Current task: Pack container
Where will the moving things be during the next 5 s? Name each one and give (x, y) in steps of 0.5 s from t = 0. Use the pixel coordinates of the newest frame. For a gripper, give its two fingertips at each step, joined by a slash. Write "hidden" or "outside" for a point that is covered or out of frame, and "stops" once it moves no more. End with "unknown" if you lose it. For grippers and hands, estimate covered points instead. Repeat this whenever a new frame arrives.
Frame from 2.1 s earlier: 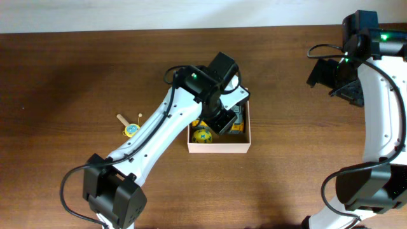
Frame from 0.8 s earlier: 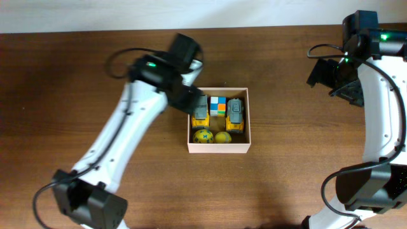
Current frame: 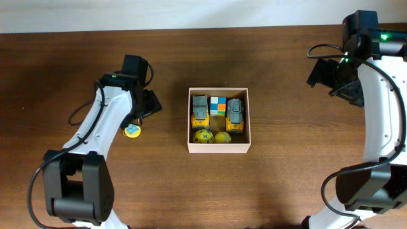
yellow rattle drum with wooden handle: (130, 127) (130, 127) (130, 127) (130, 127) (131, 126) (131, 126) (131, 126) (131, 127) (134, 128) (139, 118) (161, 107)
robot's left gripper: (130, 121)/(153, 109) (124, 123)/(142, 106) (113, 127)/(131, 110) (123, 133)/(141, 118) (124, 129)/(138, 117) (124, 126)/(132, 120) (126, 125)/(131, 121) (128, 125)/(131, 123) (131, 125)/(134, 123) (135, 114)/(139, 113) (165, 96)/(168, 96)

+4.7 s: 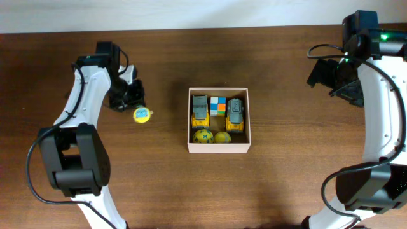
yellow ball with grey markings: (223, 138) (223, 138) (223, 138) (223, 138) (223, 138) (229, 138) (236, 139) stops
yellow rattle drum with wooden handle: (141, 112) (175, 104) (193, 117) (209, 128) (214, 133) (216, 134) stops
robot's left gripper: (143, 105)/(146, 104) (181, 98)/(184, 98) (212, 118)/(214, 120) (219, 121)/(221, 124) (216, 114)/(223, 132) (215, 107)/(225, 133) (180, 88)/(206, 103) (150, 82)/(179, 91) (149, 83)/(179, 91) (112, 24)/(151, 29) (74, 46)/(119, 49)

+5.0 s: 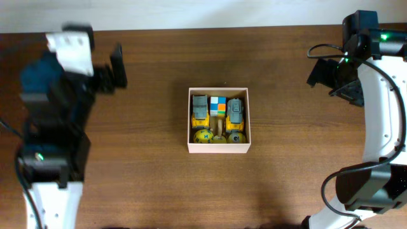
robot's left gripper: (74, 46)/(119, 49) (101, 120)/(138, 124) (114, 142)/(147, 147) stops
robot's right gripper: (313, 86)/(346, 101) (313, 86)/(345, 101) (313, 86)/(346, 101) (313, 86)/(346, 101) (313, 86)/(346, 101) (312, 86)/(345, 101) (302, 86)/(342, 98) (316, 103)/(361, 105) (298, 134)/(334, 135) (287, 142)/(321, 141) (284, 142)/(318, 141)

